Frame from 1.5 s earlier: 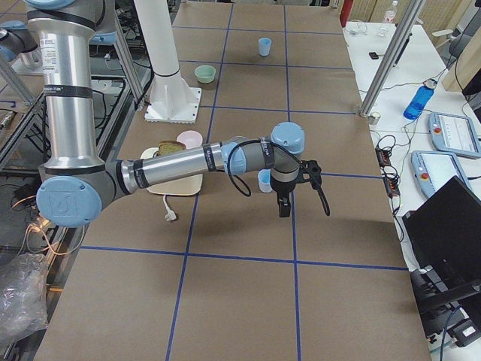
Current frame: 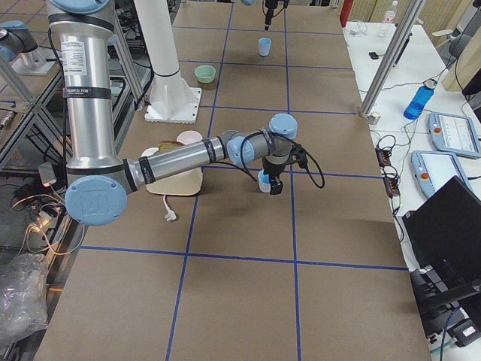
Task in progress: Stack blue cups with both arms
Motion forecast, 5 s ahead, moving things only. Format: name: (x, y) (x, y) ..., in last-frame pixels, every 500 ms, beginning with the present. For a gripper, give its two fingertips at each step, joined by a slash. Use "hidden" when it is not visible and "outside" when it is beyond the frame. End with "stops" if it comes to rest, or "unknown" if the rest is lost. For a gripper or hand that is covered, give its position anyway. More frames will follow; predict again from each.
light blue cup: (265, 47) (265, 47) (265, 47) (265, 47) (266, 47) (270, 48) (275, 51) (273, 60) (270, 67) (267, 74) (266, 77)
robot's left gripper: (268, 24)/(265, 29) (266, 29)/(264, 34) (264, 36)/(263, 40) (264, 39)/(263, 40) (264, 40)/(264, 40) (268, 40)/(268, 40) (275, 43)/(275, 43) (272, 52)/(272, 52) (268, 62)/(268, 62) (265, 68)/(265, 68) (264, 69)/(264, 69)

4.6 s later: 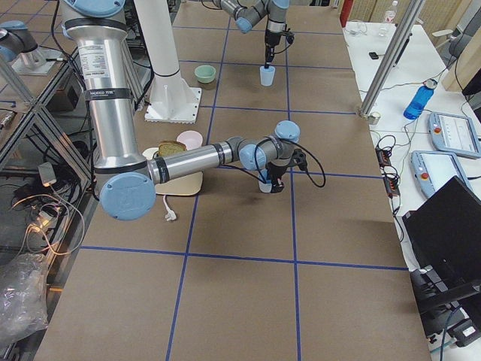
light blue cup: (267, 75) (266, 77) (265, 79) (264, 81) (262, 90) (260, 94) (259, 98) stops
light blue cup: (266, 181) (268, 178) (270, 174) (271, 170) (278, 159) (283, 148) (287, 137) (289, 131) (289, 122) (288, 109) (280, 96)
robot's left gripper: (265, 68)/(265, 68) (263, 69)/(263, 69) (263, 70)/(263, 70) (262, 73)/(262, 73) (259, 83)/(259, 83) (259, 89)/(259, 89) (257, 91)/(257, 91) (256, 92)/(256, 93) (256, 89)/(256, 94) (262, 81)/(263, 87) (272, 59)/(271, 66)
robot's right gripper: (268, 180)/(273, 192) (270, 182)/(272, 188) (272, 181)/(272, 182) (274, 175)/(275, 175) (282, 162)/(282, 162) (288, 148)/(288, 148) (291, 139)/(291, 140) (292, 133)/(293, 134) (294, 126)/(294, 126) (291, 111)/(291, 112) (282, 99)/(282, 99)

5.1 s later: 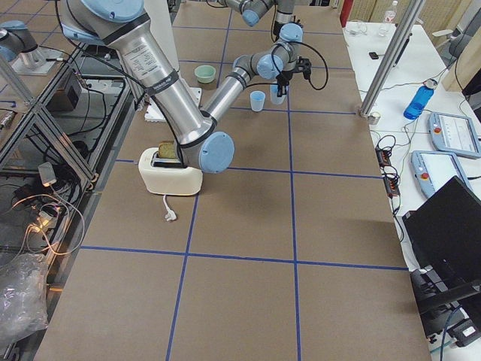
light blue cup: (277, 93) (271, 91) (264, 88) (257, 86) (256, 87) (256, 88) (256, 91) (256, 94) (257, 98) stops
robot's left gripper: (274, 54)/(273, 61) (282, 40)/(281, 47) (286, 33)/(284, 40) (286, 33)/(283, 39) (286, 33)/(283, 39) (286, 33)/(283, 40) (285, 33)/(283, 40) (286, 33)/(284, 39) (289, 29)/(286, 35) (293, 16)/(289, 23) (293, 4)/(288, 10)
robot's right gripper: (279, 96)/(279, 97) (266, 90)/(266, 90) (260, 89)/(260, 90) (259, 89)/(259, 90) (258, 91)/(258, 91) (257, 91)/(257, 91) (257, 91)/(257, 92) (257, 86)/(260, 95) (266, 90)/(270, 104) (284, 100)/(288, 114) (302, 117)/(304, 133)

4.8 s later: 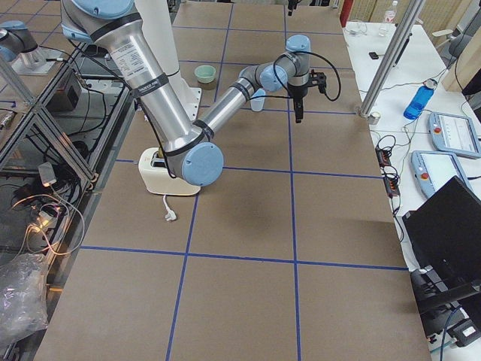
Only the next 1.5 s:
robot's left gripper: (293, 8)/(288, 14) outside/(287, 4) outside/(283, 2) outside/(276, 2)
robot's right gripper: (297, 109)/(299, 124) (307, 143)/(310, 162) (298, 186)/(300, 209) (271, 214)/(270, 240)

